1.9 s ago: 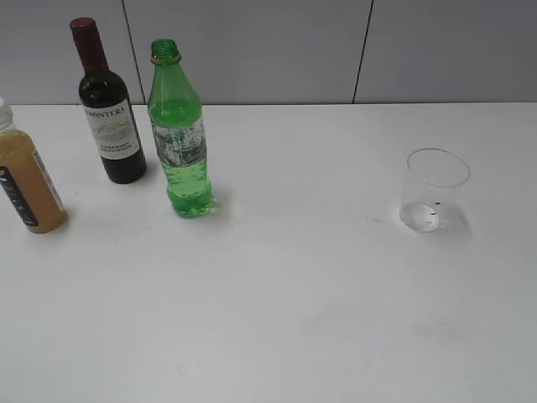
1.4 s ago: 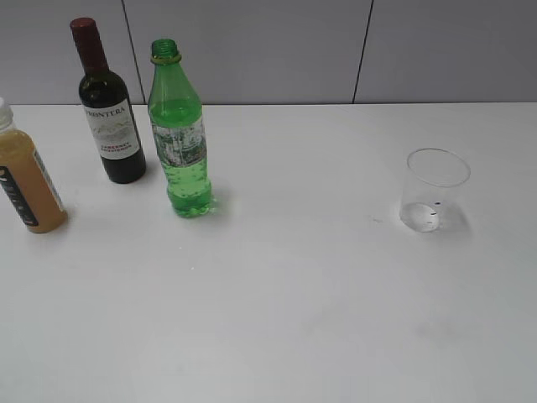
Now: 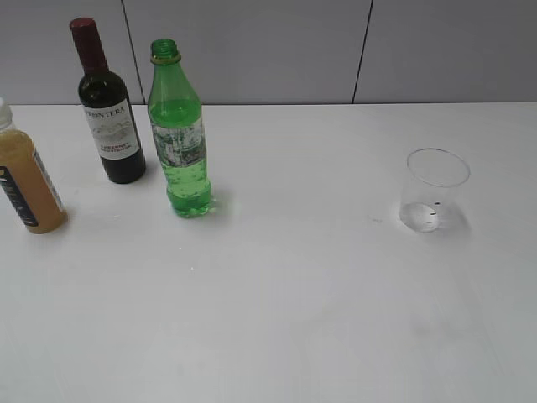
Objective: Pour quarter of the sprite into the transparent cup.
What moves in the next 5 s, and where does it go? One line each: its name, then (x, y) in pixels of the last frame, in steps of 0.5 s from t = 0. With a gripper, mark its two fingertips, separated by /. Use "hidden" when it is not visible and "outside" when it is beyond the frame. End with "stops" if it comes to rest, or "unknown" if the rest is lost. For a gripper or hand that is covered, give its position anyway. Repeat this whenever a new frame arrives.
robot's right gripper: outside outside outside (506, 142)/outside (454, 181)/(505, 174) (442, 211)/(497, 205) (430, 214)/(484, 210) (419, 209)/(471, 207) (410, 207)/(460, 205) (401, 197)/(449, 195) (399, 204)/(446, 203)

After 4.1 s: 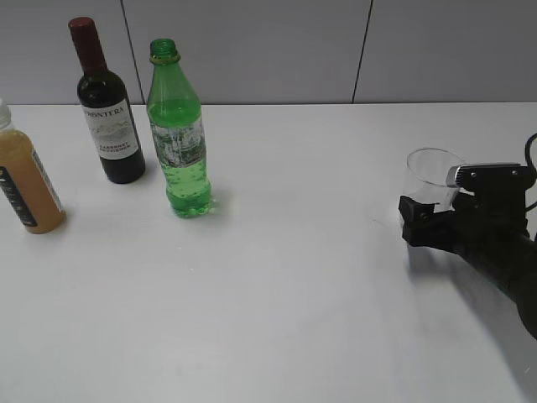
transparent plastic cup: (430, 191) (430, 191) (430, 190) (423, 180) (416, 171) (401, 167) (355, 189) (298, 211) (248, 228) (223, 236) (207, 239)
robot's right gripper: (408, 203)/(457, 201) (400, 197)/(448, 195) (399, 202)/(445, 201) (401, 200)/(439, 199) (402, 201)/(438, 199) (361, 183)/(393, 170) (308, 232)/(329, 206) (260, 237)/(274, 202) (211, 258)/(222, 219) (193, 262)/(201, 224) (186, 268)/(194, 232)

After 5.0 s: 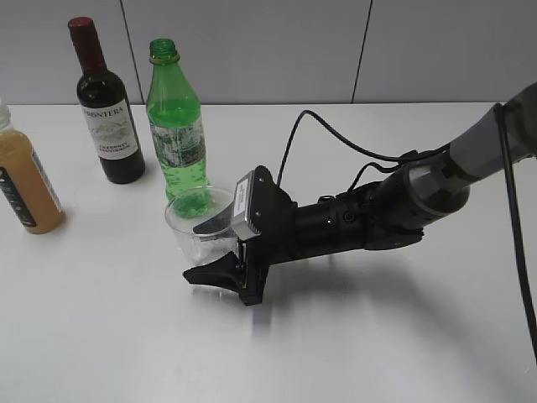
transparent plastic cup: (206, 238) (210, 244) (213, 247) stops
robot's right gripper: (185, 269)/(194, 233) (189, 281)/(198, 242) (203, 290)/(215, 245) (260, 260)/(275, 220) (314, 206)/(334, 166) (423, 154)/(466, 132) (491, 146)/outside outside outside outside outside

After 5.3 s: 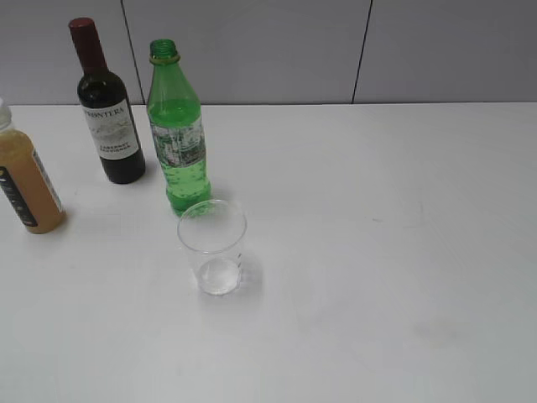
robot's left gripper: outside outside outside outside outside outside (57, 75)/(111, 92) (103, 107)/(146, 121) (129, 136)/(165, 154) (130, 145)/(169, 162) (145, 141)/(181, 159)

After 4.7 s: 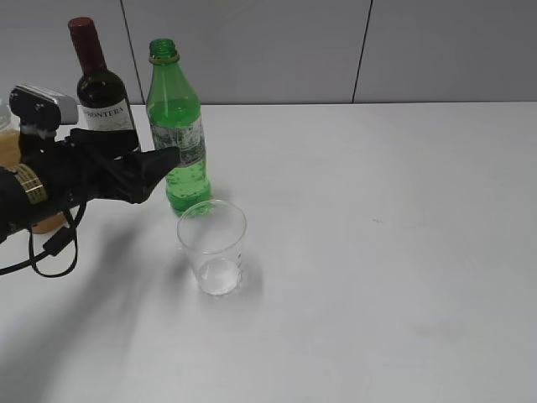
green Sprite bottle: (179, 136) (179, 136) (179, 135) (181, 132) (184, 129) (186, 128) (139, 117) (94, 120) (60, 143) (54, 155) (69, 175)
robot's left gripper: (135, 138)/(173, 155) (148, 141)/(184, 158) (169, 136)/(203, 154) (182, 126)/(215, 144) (194, 136)/(223, 151) (198, 137)/(220, 149) (168, 122)/(195, 132) (98, 121)/(134, 132) (61, 163)/(104, 170) (53, 164)/(98, 174) (58, 171)/(101, 188)

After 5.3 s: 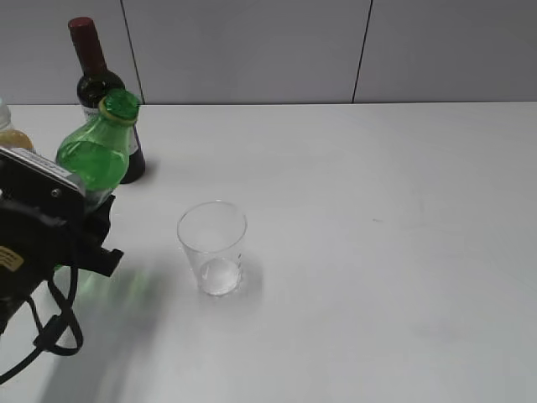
green Sprite bottle: (78, 188) (85, 177) (87, 179) (91, 189) (90, 192) (88, 198) (89, 201) (92, 202) (94, 205) stops
robot's left gripper: (64, 181)/(104, 201) (68, 165)/(106, 190) (69, 156)/(102, 186) (61, 159)/(90, 191) (54, 160)/(80, 194) (50, 169)/(74, 203) (55, 168)/(76, 203) (58, 167)/(76, 203) stops

